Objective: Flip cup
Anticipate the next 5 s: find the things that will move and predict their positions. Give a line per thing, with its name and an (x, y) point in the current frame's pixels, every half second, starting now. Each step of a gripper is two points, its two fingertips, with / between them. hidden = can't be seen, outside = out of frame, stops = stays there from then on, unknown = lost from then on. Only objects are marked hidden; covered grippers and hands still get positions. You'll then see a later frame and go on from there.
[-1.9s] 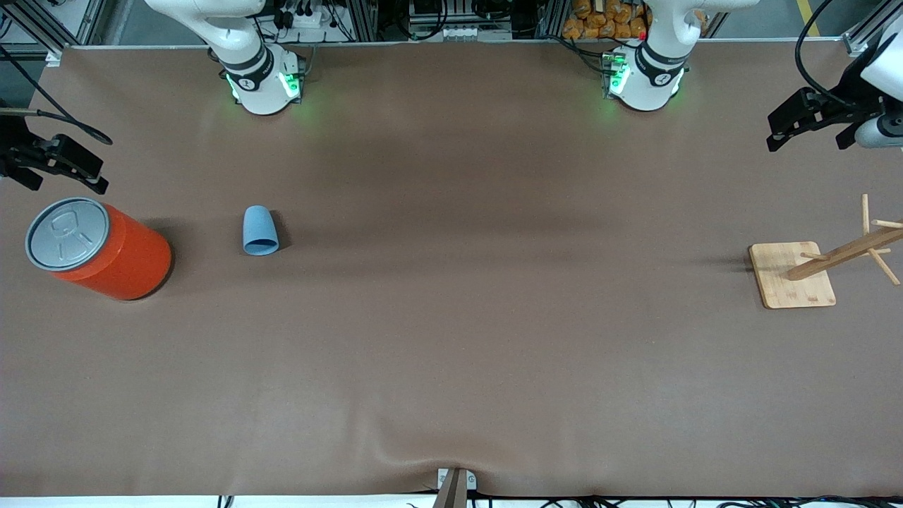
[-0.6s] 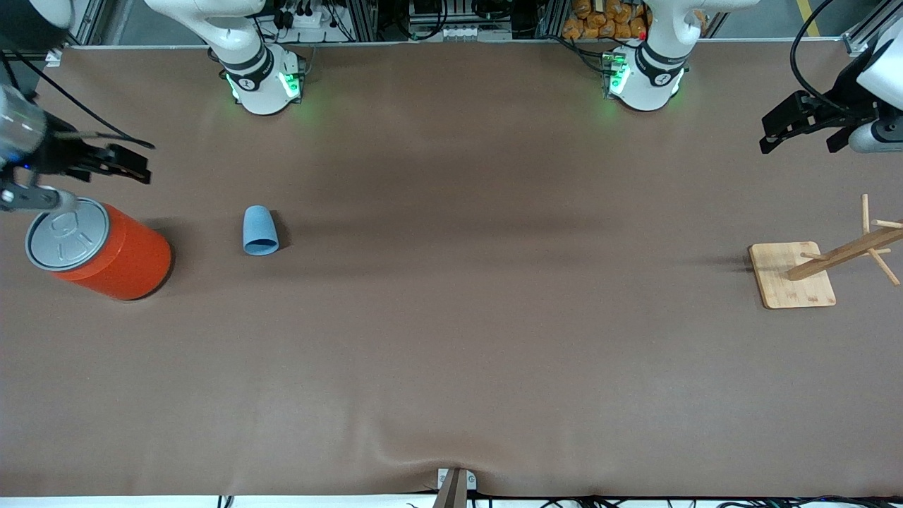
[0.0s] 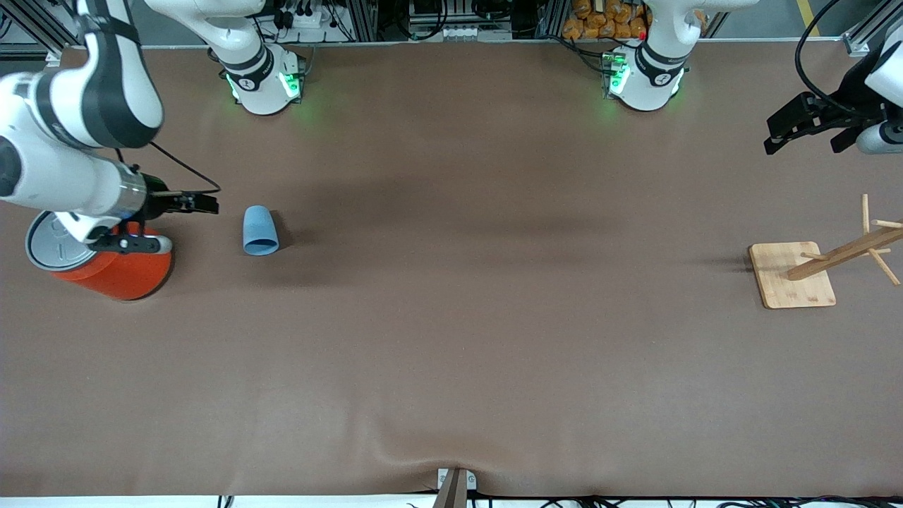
blue cup: (260, 230) (260, 230) (260, 230) (260, 231) (259, 232) (283, 240) (340, 251) (431, 239) (478, 228) (485, 228) (485, 231)
robot's left gripper: (768, 150)/(829, 148) (768, 150)/(829, 148) (767, 151)/(828, 149) (767, 151)/(828, 149) (767, 152)/(827, 149) (766, 152)/(827, 150) (766, 154)/(826, 152) (747, 177)/(803, 175) (708, 224)/(756, 223) (670, 249)/(708, 246) (647, 264)/(680, 258)
robot's right gripper: (170, 207)/(213, 208) (203, 216)/(241, 216) (224, 223)/(260, 219) (230, 231)/(264, 225) (238, 234)/(268, 228) (246, 239)/(275, 231) (316, 256)/(343, 238) (433, 246)/(451, 218) (481, 243)/(482, 215) stops

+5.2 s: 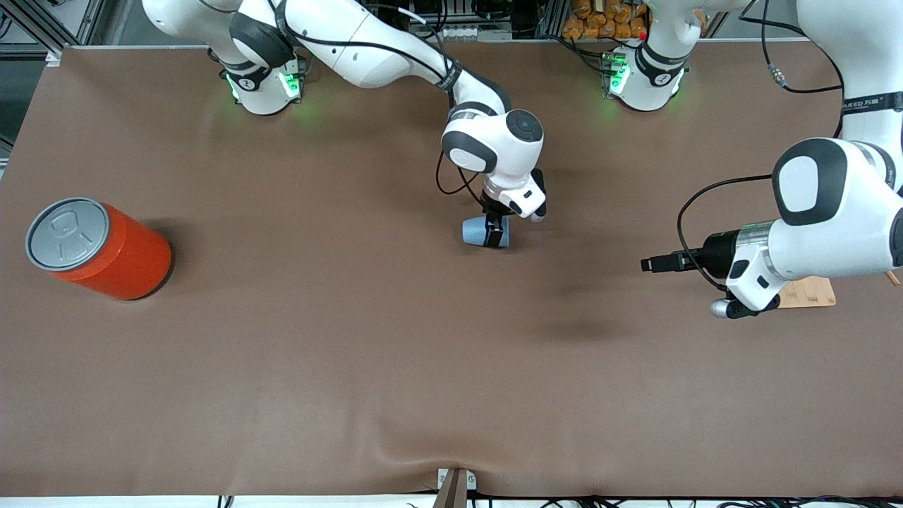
blue cup: (485, 231) (487, 230) (487, 227) (487, 227) (487, 227) (487, 227) (487, 227) (487, 227) (487, 227) (485, 235) (467, 251)
robot's left gripper: (643, 266)/(676, 260) (610, 264)/(632, 260) (588, 258)/(606, 256) (566, 246)/(578, 246) (540, 240)/(550, 242) (520, 234)/(528, 235) (508, 226)/(517, 228) (502, 222)/(510, 223) (495, 223)/(498, 223) (491, 234)/(492, 234) (471, 253)/(472, 253)
robot's right gripper: (487, 244)/(486, 214) (479, 232)/(479, 200) (444, 233)/(456, 196) (326, 272)/(356, 234) (231, 291)/(275, 261) (184, 263)/(239, 255) (78, 180)/(132, 187) (60, 176)/(113, 185) (59, 178)/(114, 184) (54, 178)/(109, 184) (52, 179)/(109, 183)

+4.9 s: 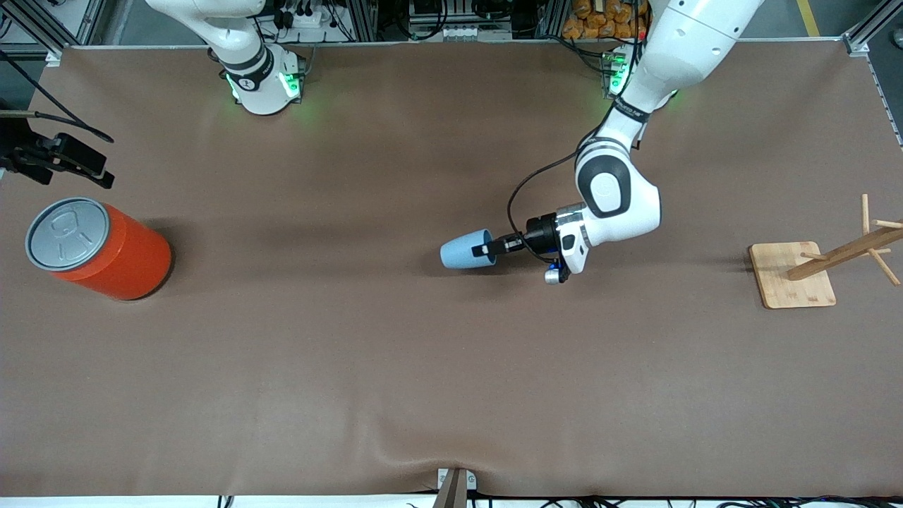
blue cup: (467, 251) (463, 250) (471, 242) (472, 237) (469, 235) (459, 232) (453, 231) (467, 238) (525, 258) (604, 281) (651, 289)
robot's left gripper: (473, 252)/(474, 252) (465, 253)/(466, 252) (468, 245)/(470, 244) (463, 238)/(465, 237) (458, 234)/(460, 233) (445, 227)/(447, 227) (434, 227)/(436, 227) (446, 234)/(448, 233) (509, 257)/(511, 256) (590, 284)/(592, 283) (634, 292)/(636, 291)

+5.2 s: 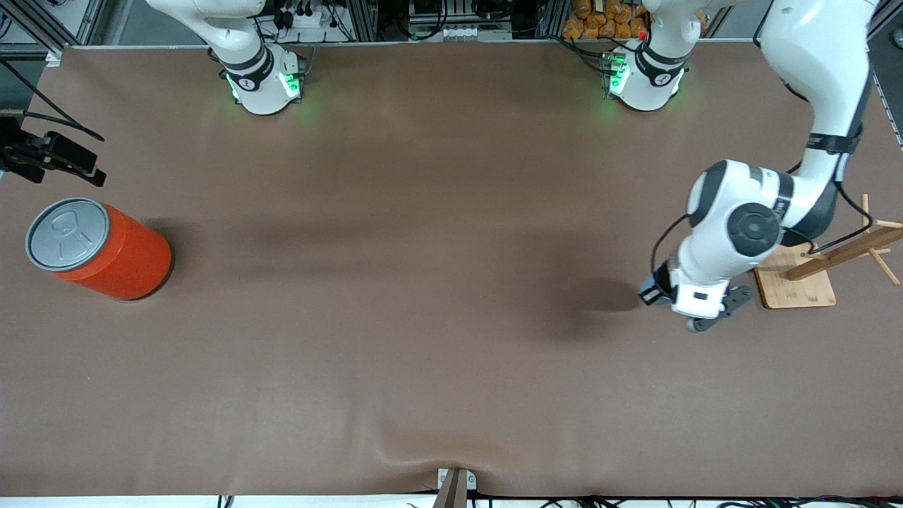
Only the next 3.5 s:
blue cup: (662, 289) (681, 288) stops
robot's left gripper: (650, 294)/(652, 293) (674, 293)/(676, 292) (668, 301)/(687, 288) (718, 290)/(757, 265) (762, 251)/(818, 233) (804, 209)/(872, 198) (826, 173)/(892, 168) (786, 151)/(850, 150)

